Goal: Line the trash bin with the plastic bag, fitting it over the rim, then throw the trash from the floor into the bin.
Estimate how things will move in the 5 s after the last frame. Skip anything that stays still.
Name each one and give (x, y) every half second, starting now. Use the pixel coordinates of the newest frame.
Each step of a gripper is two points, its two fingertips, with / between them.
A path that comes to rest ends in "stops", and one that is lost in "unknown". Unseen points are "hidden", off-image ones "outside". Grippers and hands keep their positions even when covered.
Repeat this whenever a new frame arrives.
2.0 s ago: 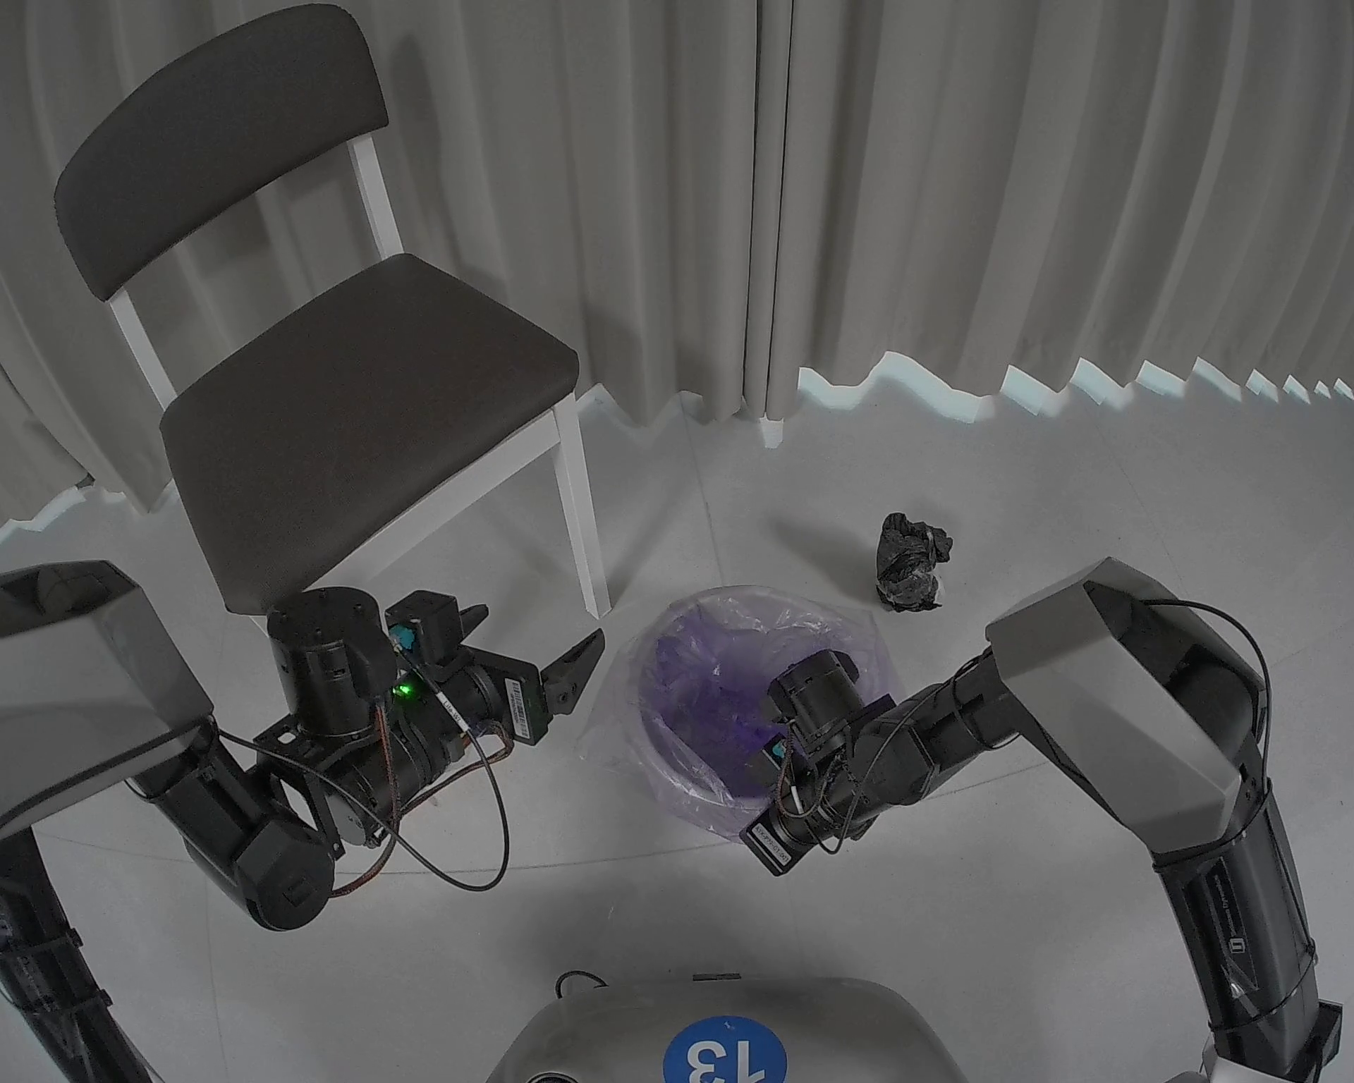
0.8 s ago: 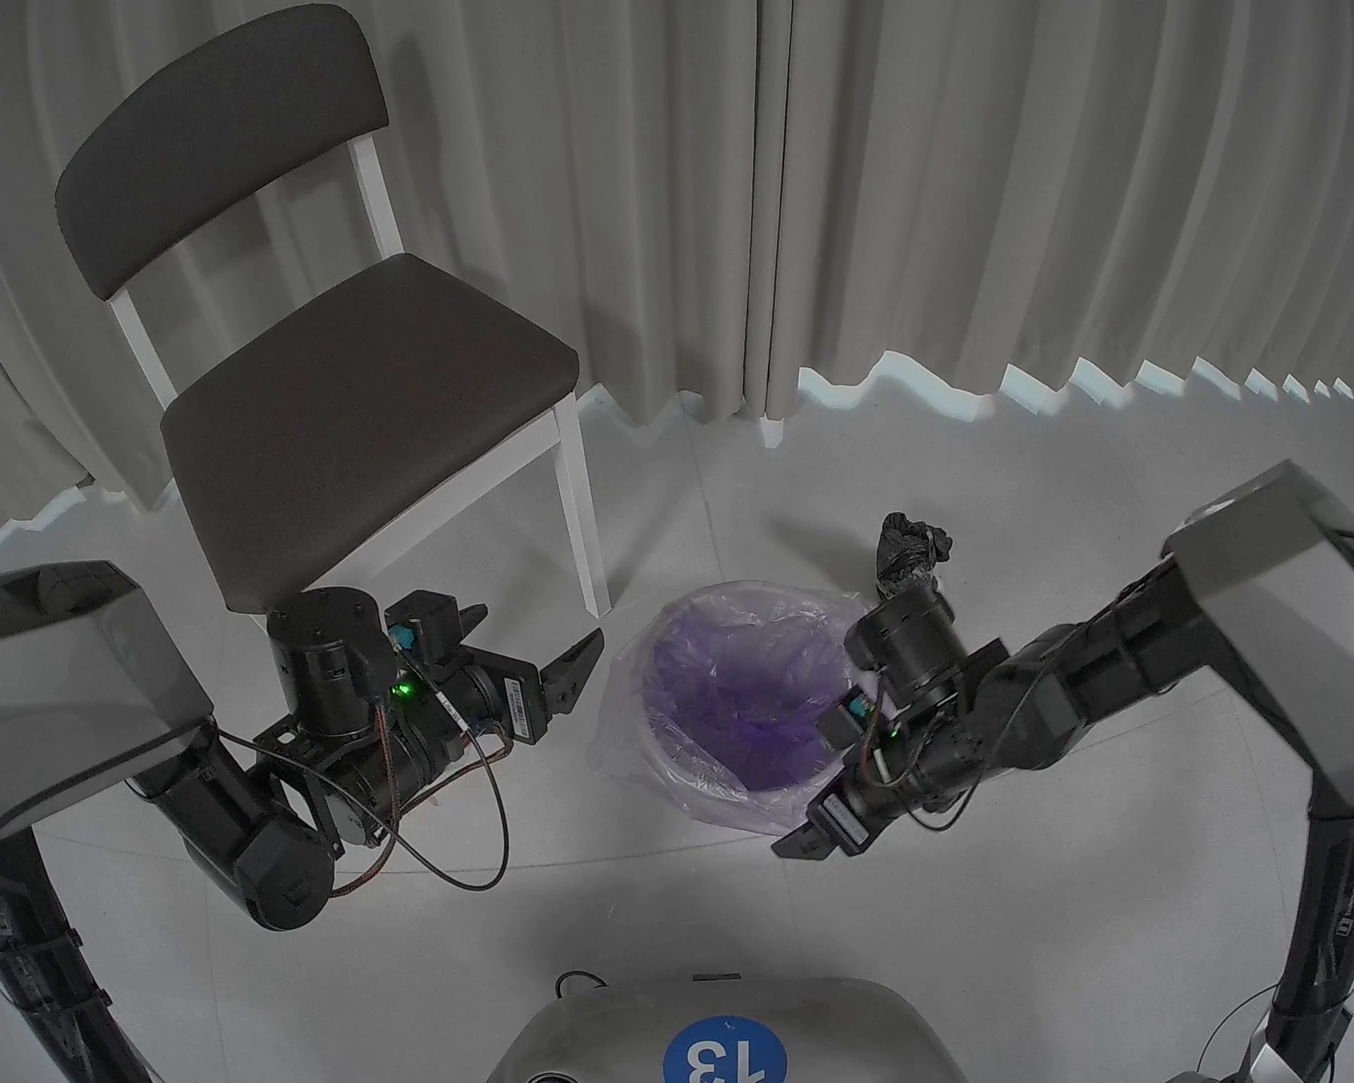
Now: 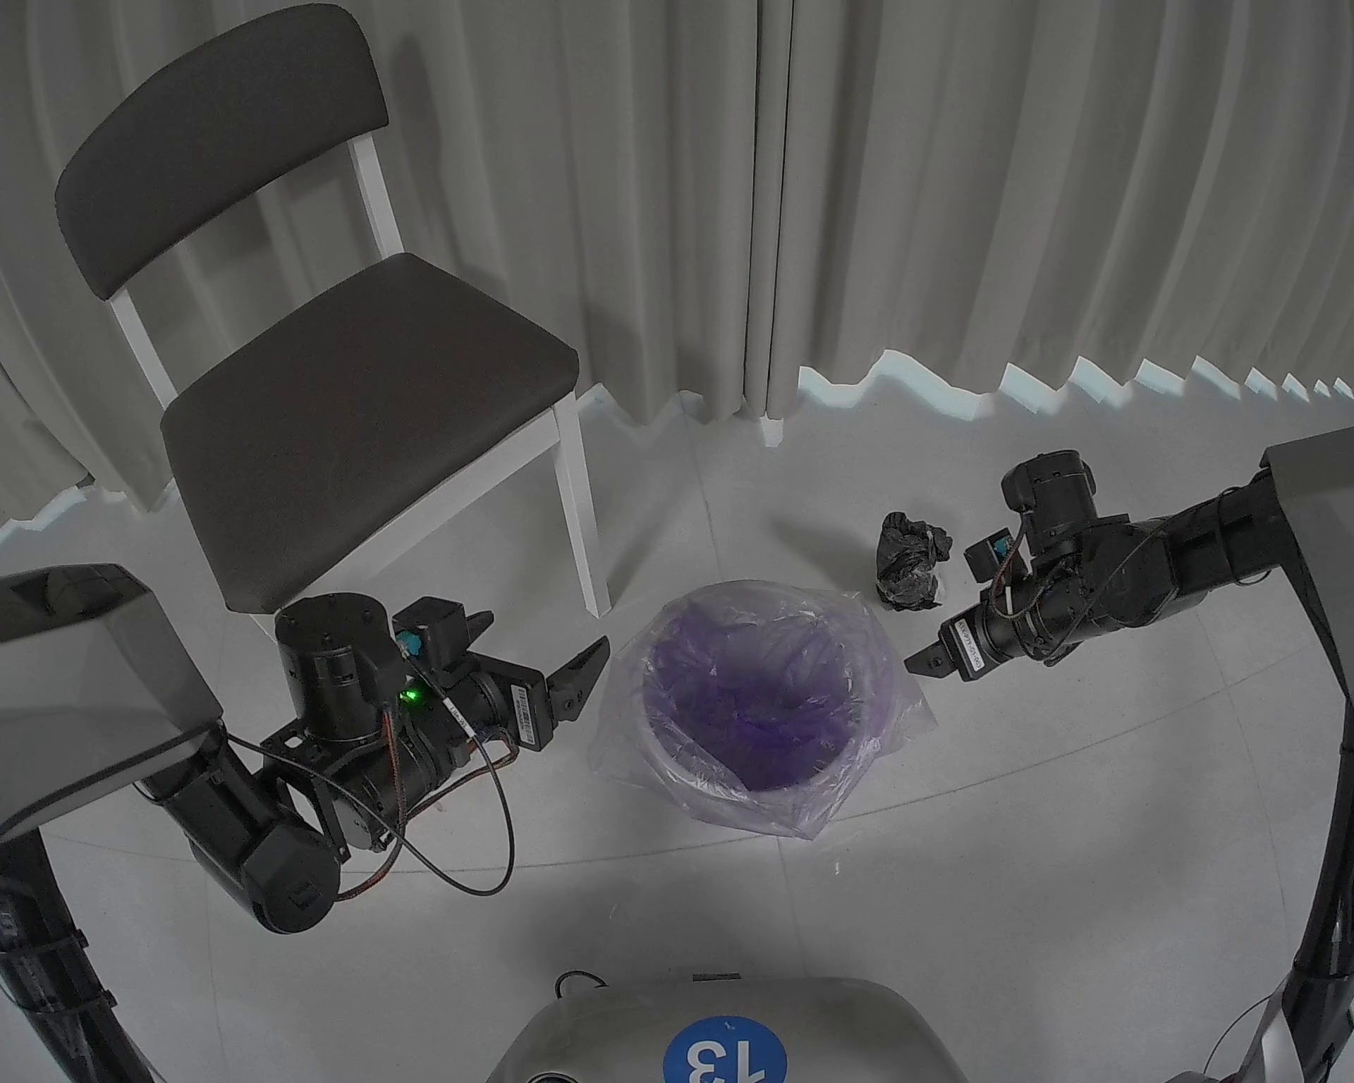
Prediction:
purple plastic bag: (757, 709) (756, 709) (754, 709) (751, 710) (751, 711) (752, 712) (753, 713) (753, 713) (753, 713) (751, 718) (756, 767)
white round trash bin: (757, 700) (757, 700) (757, 700) (757, 700) (757, 700) (757, 700) (757, 700) (757, 700) (757, 700) (757, 707) (759, 759)
crumpled black plastic trash: (912, 563) (912, 563) (912, 563) (912, 563) (912, 563) (912, 563) (912, 563) (912, 563) (912, 563) (912, 568) (920, 605)
robot's left gripper: (495, 624)/(605, 653) (493, 626)/(602, 655) (493, 628)/(602, 657) (493, 633)/(602, 661) (492, 631)/(600, 660) (492, 634)/(601, 663) (503, 613)/(615, 646) (507, 626)/(619, 662) (430, 598)/(552, 624) (423, 606)/(553, 649) (420, 598)/(553, 649)
robot's right gripper: (908, 669)/(984, 627) (883, 699)/(956, 659) (874, 733)/(944, 694) (867, 752)/(936, 717) (881, 743)/(951, 707) (891, 726)/(962, 694) (946, 676)/(1024, 651) (1030, 615)/(1114, 602) (1124, 608)/(1204, 593) (1162, 598)/(1239, 588) (1164, 600)/(1241, 590)

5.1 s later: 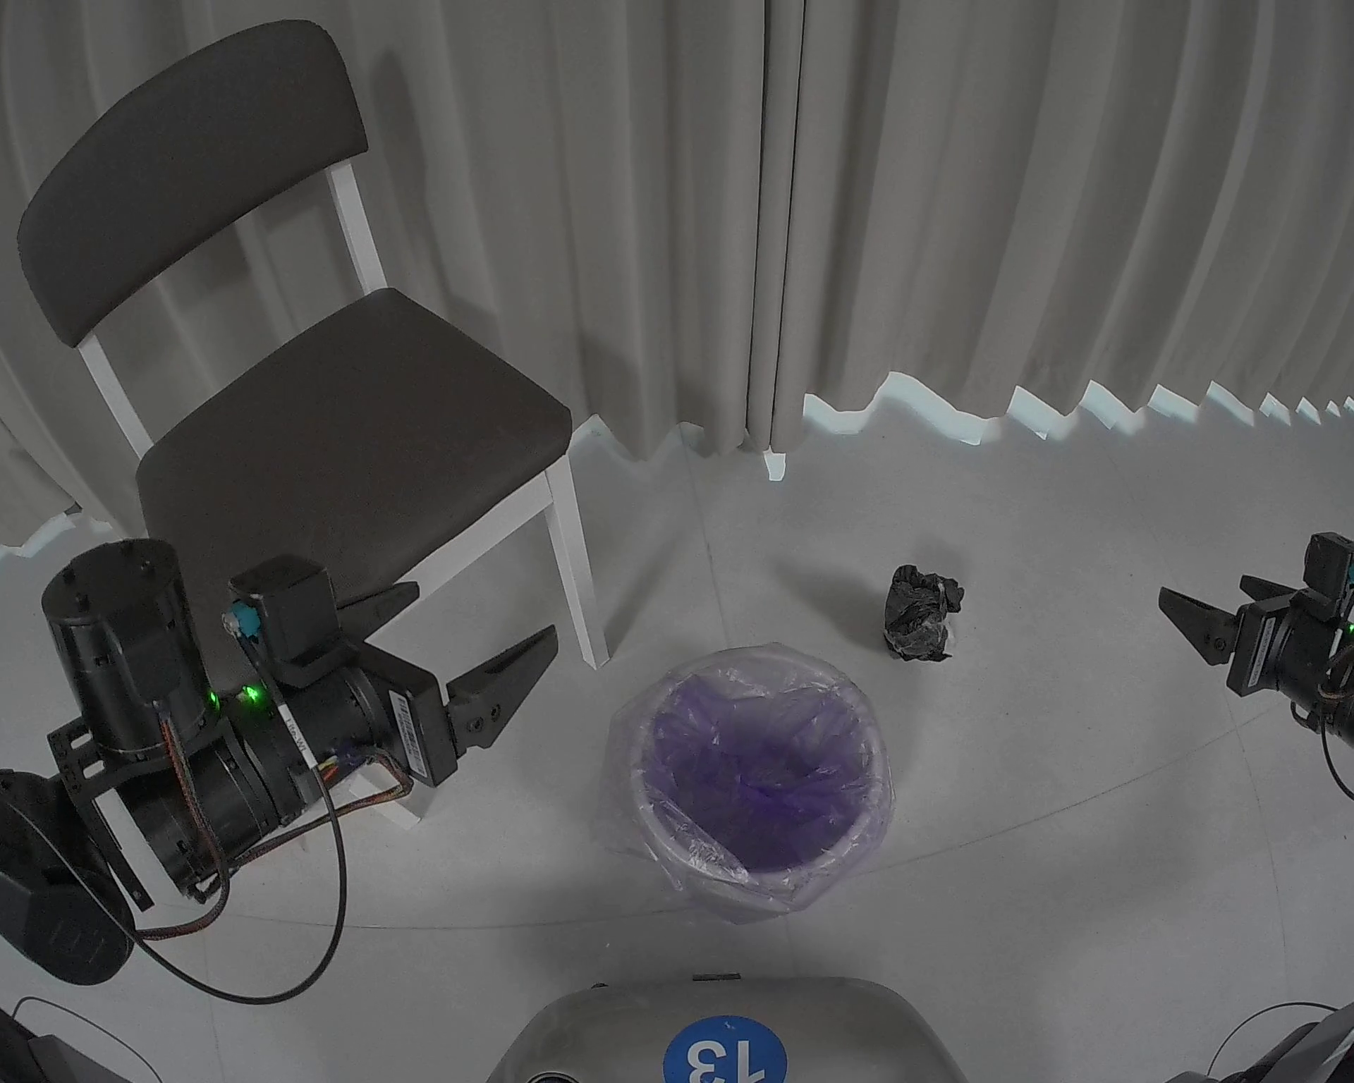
purple plastic bag: (757, 778) (757, 791) (757, 791) (757, 791) (757, 791) (757, 791) (770, 810) (797, 827) (806, 833) (757, 838) (757, 838)
white round trash bin: (759, 772) (759, 787) (759, 787) (759, 787) (759, 787) (759, 787) (772, 806) (799, 824) (808, 833) (759, 836) (762, 836)
crumpled black plastic trash: (922, 613) (925, 624) (925, 624) (925, 624) (925, 624) (925, 624) (933, 637) (953, 650) (958, 658) (929, 660) (929, 660)
robot's left gripper: (424, 596)/(557, 649) (414, 597)/(545, 656) (368, 573)/(497, 630) (315, 566)/(436, 609) (302, 572)/(421, 613) (304, 575)/(423, 617) (296, 576)/(414, 614) (303, 582)/(421, 621) (308, 577)/(429, 619) (314, 584)/(433, 625) (318, 587)/(438, 629)
robot's right gripper: (1164, 599)/(1241, 590) (1137, 600)/(1215, 593) (1042, 519)/(1116, 528) (970, 475)/(1039, 484) (925, 514)/(993, 519) (912, 548)/(977, 550) (911, 561)/(977, 562) (934, 591)/(999, 585) (941, 593)/(1006, 588) (937, 596)/(1002, 590) (911, 604)/(977, 596)

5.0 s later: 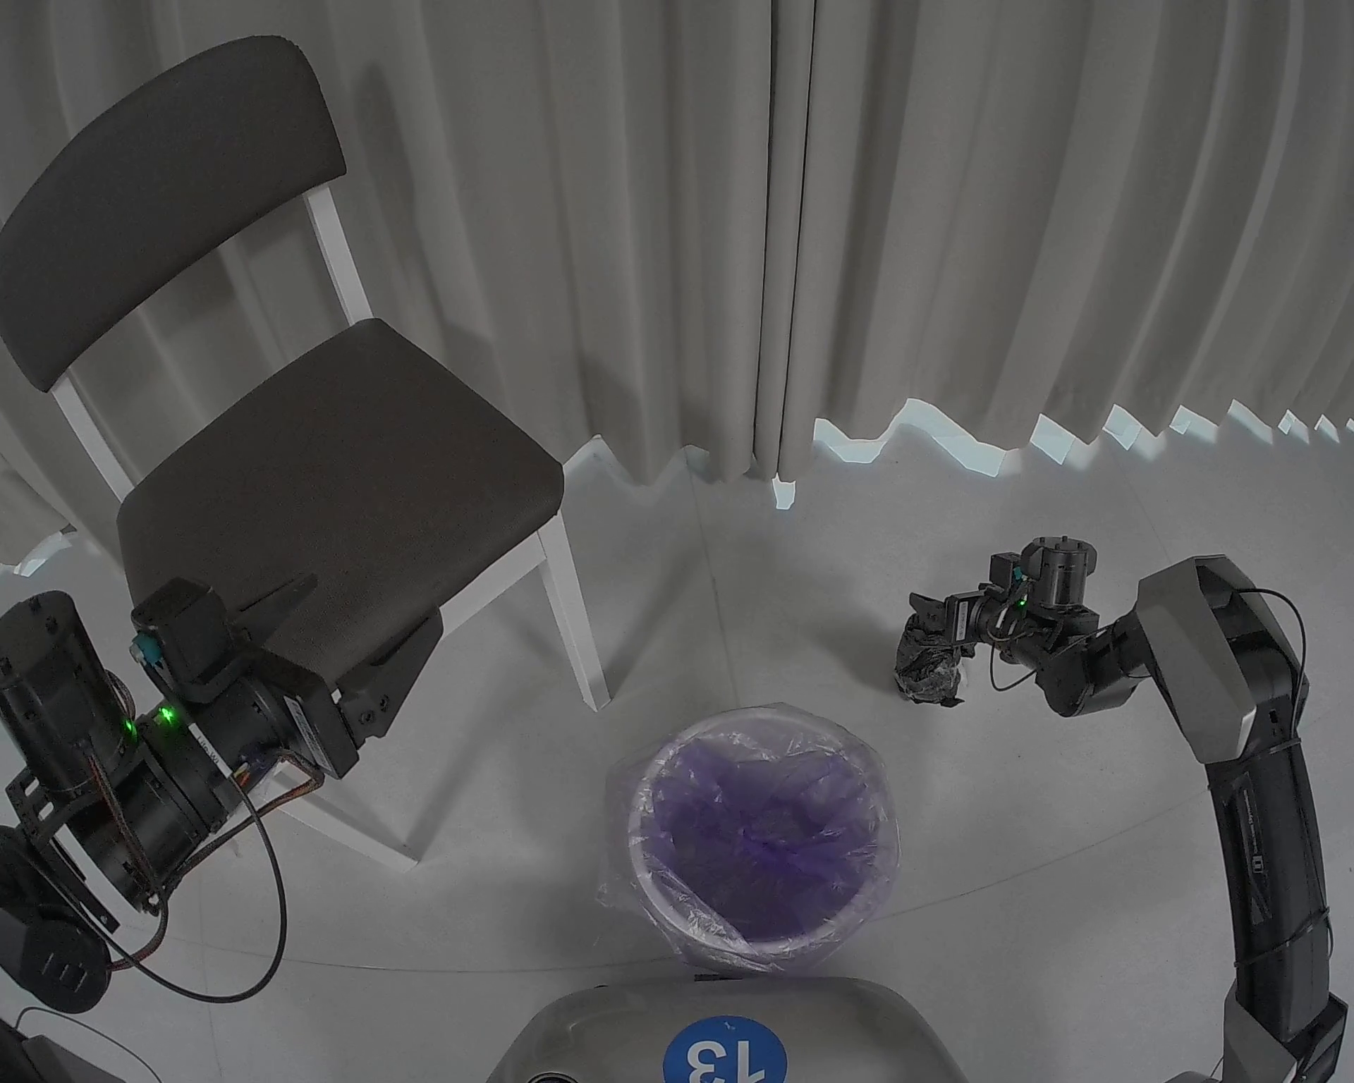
white round trash bin: (762, 836) (762, 835) (762, 833) (762, 832) (762, 831) (762, 829) (762, 828) (762, 826) (762, 822) (762, 813) (762, 805)
crumpled black plastic trash: (929, 660) (929, 660) (929, 661) (929, 664) (927, 670) (954, 609) (925, 563) (853, 634) (784, 751) (776, 784) (769, 816)
robot's left gripper: (318, 587)/(438, 629) (321, 583)/(441, 625) (322, 586)/(442, 629) (322, 587)/(442, 630) (320, 590)/(440, 634) (313, 585)/(433, 629) (306, 586)/(425, 631) (309, 609)/(428, 659) (297, 651)/(410, 695) (275, 675)/(385, 723) (279, 675)/(389, 725)
robot's right gripper: (911, 604)/(977, 596) (899, 623)/(965, 613) (891, 635)/(956, 625) (926, 636)/(929, 635) (932, 639)/(935, 639) (972, 557)/(976, 557) (972, 473)/(975, 472) (884, 541)/(888, 539) (788, 715)/(792, 711) (770, 779)/(774, 775) (760, 796)/(763, 792)

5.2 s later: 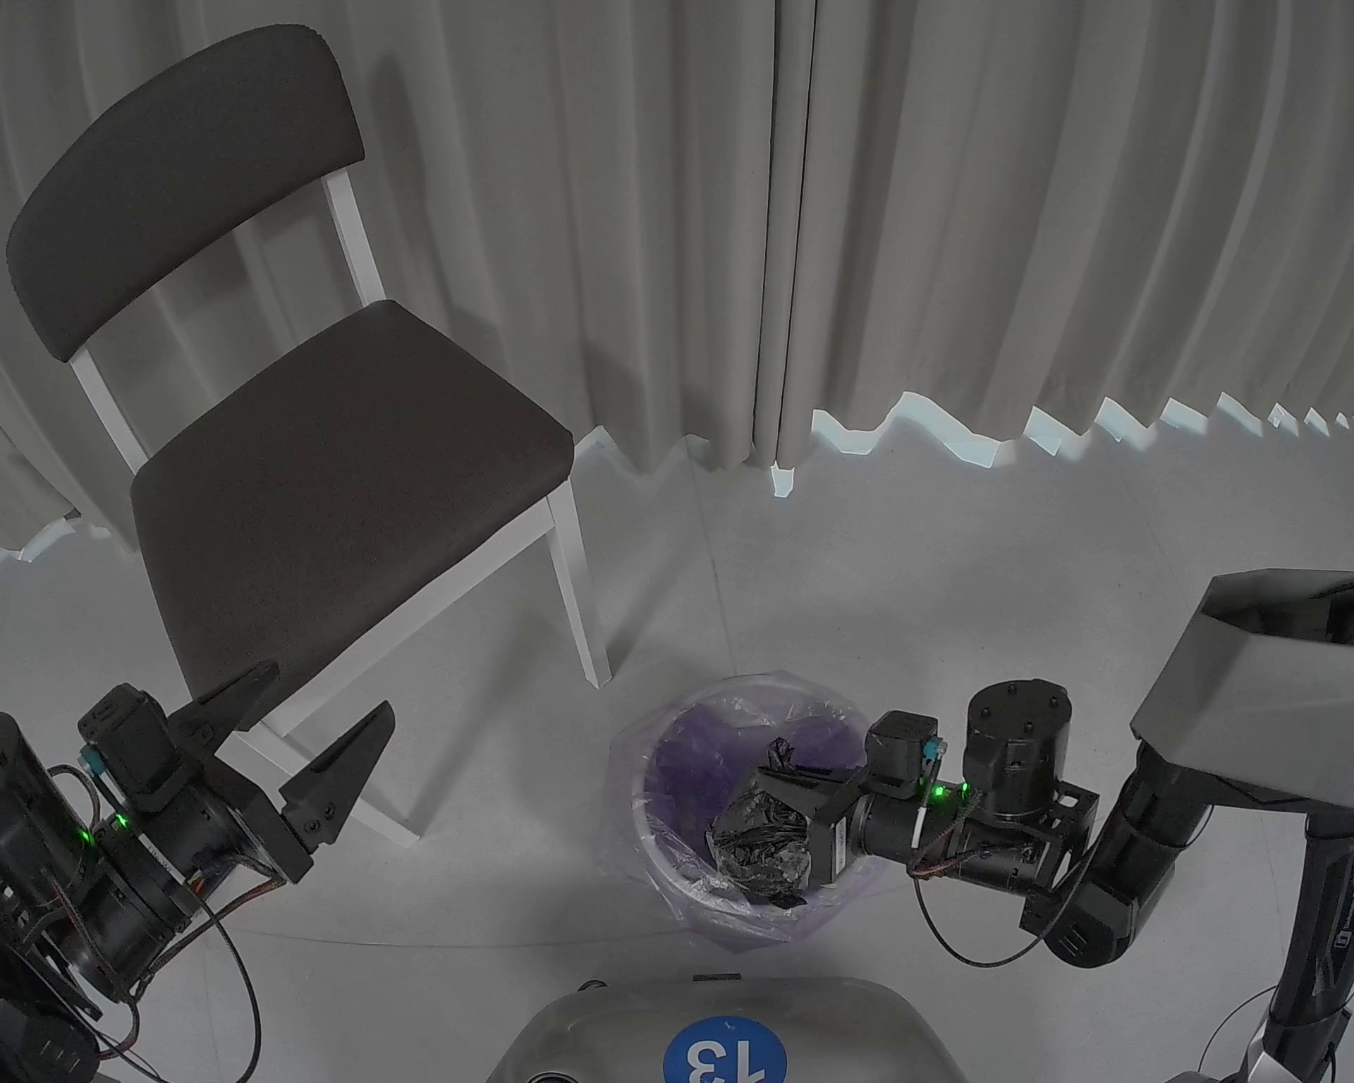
crumpled black plastic trash: (766, 829) (763, 809) (761, 788) (758, 787) (760, 810) (766, 819) (768, 822) (742, 828) (709, 829) stops
robot's left gripper: (280, 675)/(391, 725) (282, 671)/(393, 721) (287, 652)/(399, 699) (285, 654)/(397, 702) stops
robot's right gripper: (760, 779)/(764, 776) (742, 711)/(745, 709) (743, 688)/(746, 686) (752, 753)/(755, 752) (744, 782)/(747, 780) (752, 798)/(756, 796) (757, 789)/(761, 787) (745, 798)/(752, 794) (710, 815)/(784, 772) (720, 788)/(797, 742) (819, 718)/(897, 680)

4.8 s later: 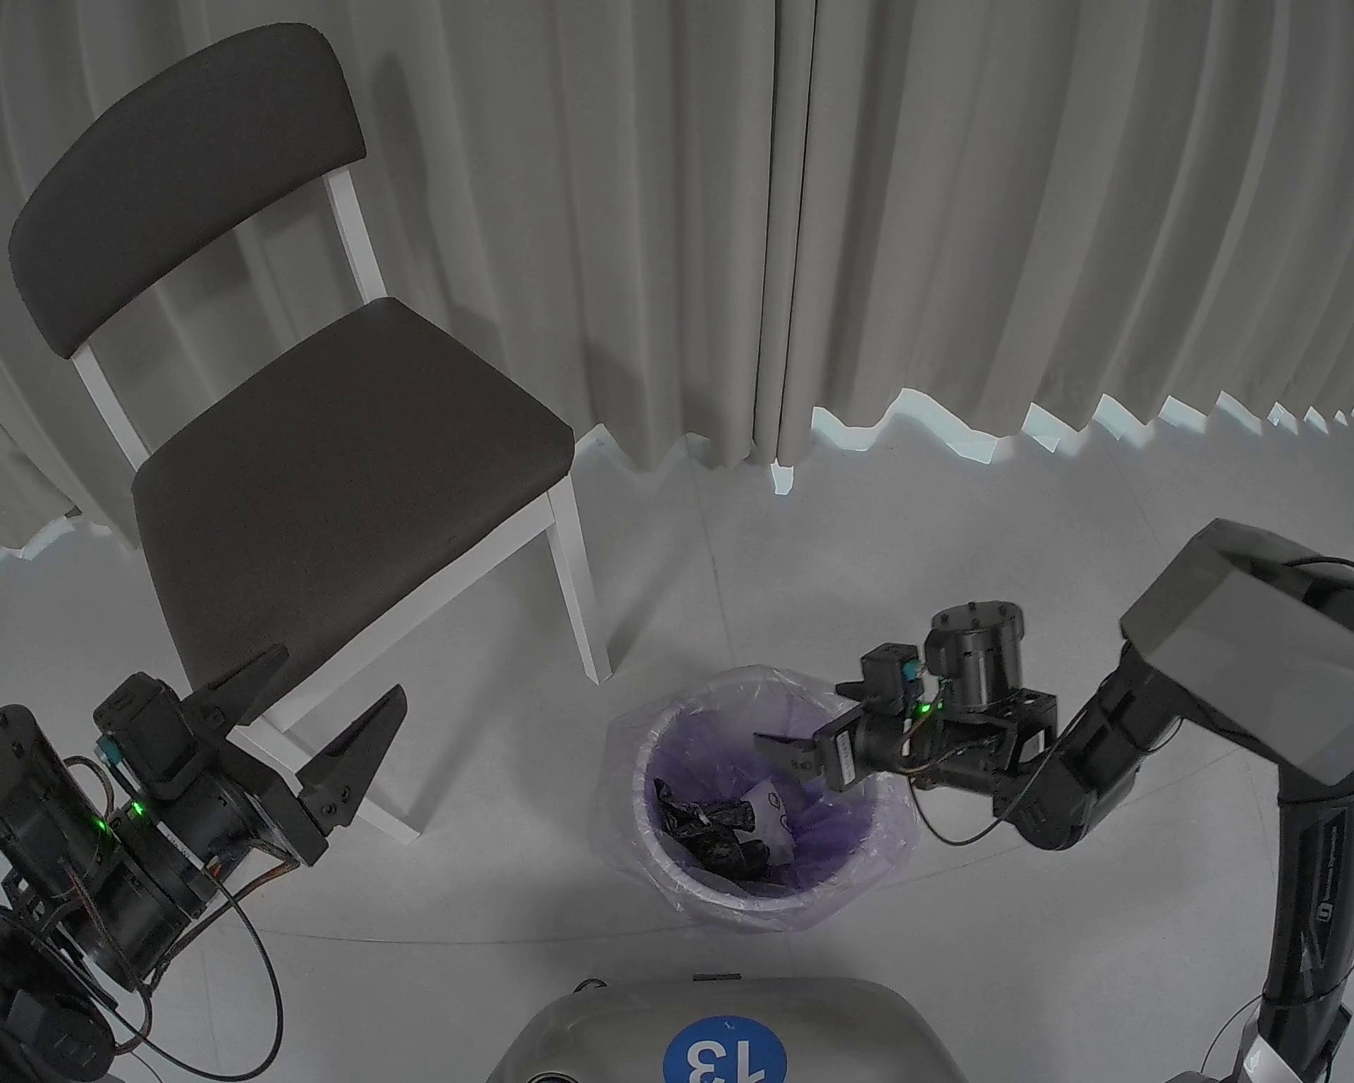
robot's left gripper: (288, 659)/(401, 708) (300, 664)/(416, 715) (325, 631)/(446, 676) (312, 637)/(433, 679) (303, 632)/(423, 671) (294, 631)/(413, 670) (288, 629)/(406, 669) stops
robot's right gripper: (768, 734)/(847, 691) (907, 727)/(983, 696) (926, 791)/(998, 757) (903, 831)/(971, 798) (881, 767)/(948, 738) (894, 698)/(960, 676) (898, 691)/(965, 670) (865, 708)/(930, 687) (855, 732)/(919, 709) (903, 730)/(964, 708) (954, 702)/(1012, 690)

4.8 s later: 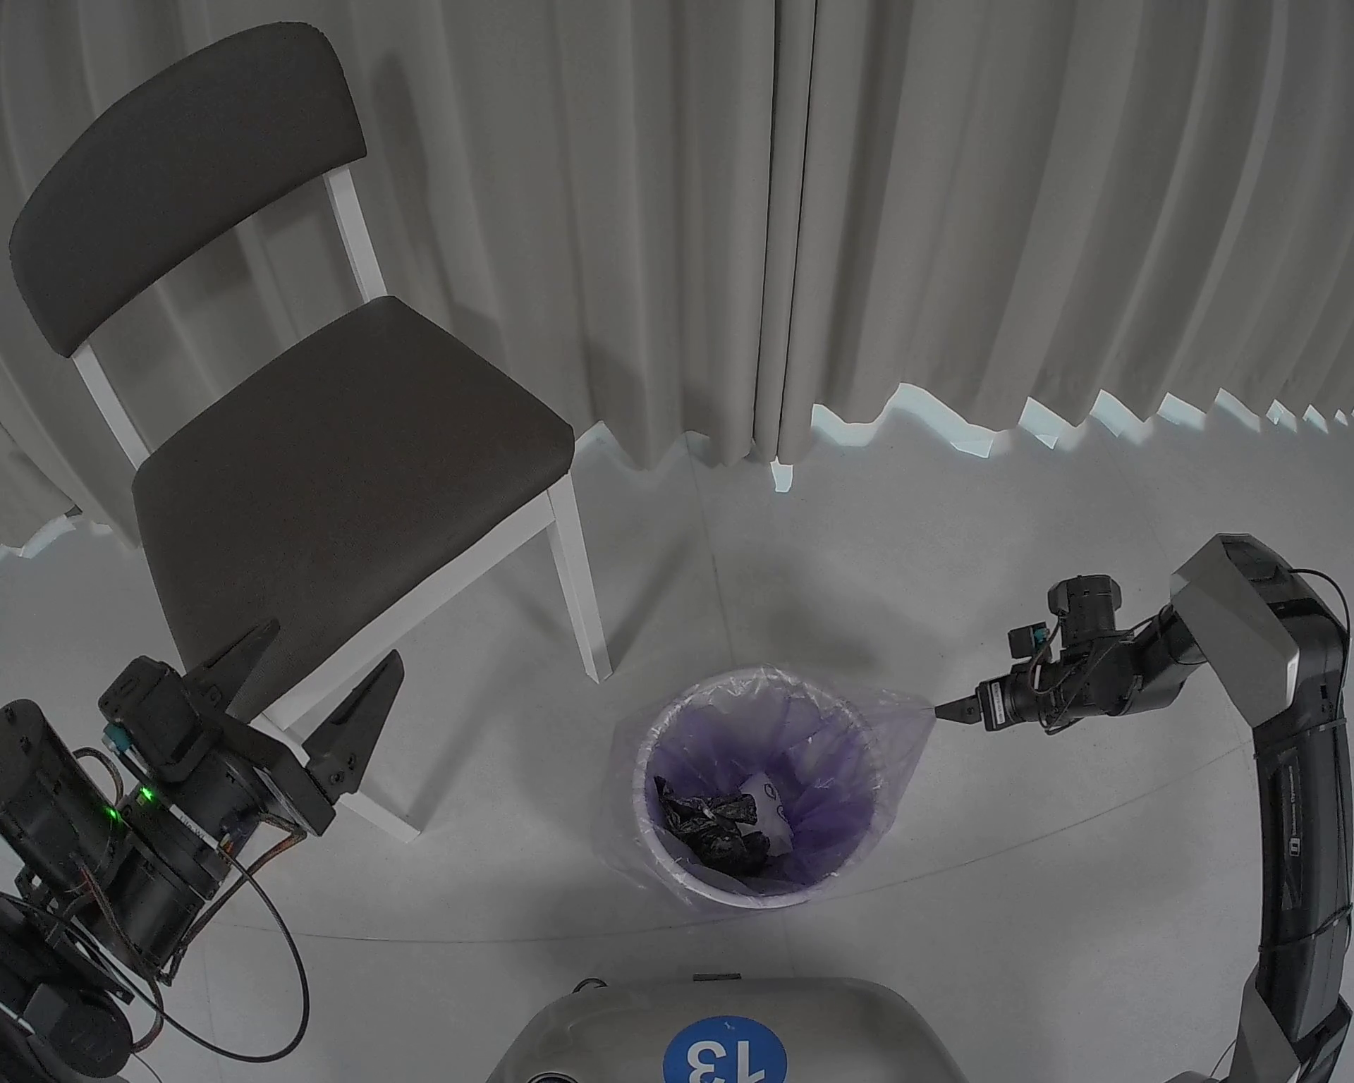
robot's left gripper: (281, 631)/(399, 672) (280, 632)/(398, 673) (281, 634)/(398, 675) (283, 635)/(401, 676) (282, 632)/(400, 673) (292, 646)/(411, 688) (319, 690)/(437, 734) (300, 635)/(419, 663) (167, 604)/(278, 629) outside/(48, 612) outside
robot's right gripper: (940, 713)/(999, 697) (941, 698)/(1000, 685) (877, 705)/(936, 689) (828, 729)/(889, 708) (881, 690)/(942, 677) (920, 625)/(985, 620) (989, 585)/(1063, 575) (1118, 551)/(1196, 525) (1294, 543)/(1353, 507) outside outside

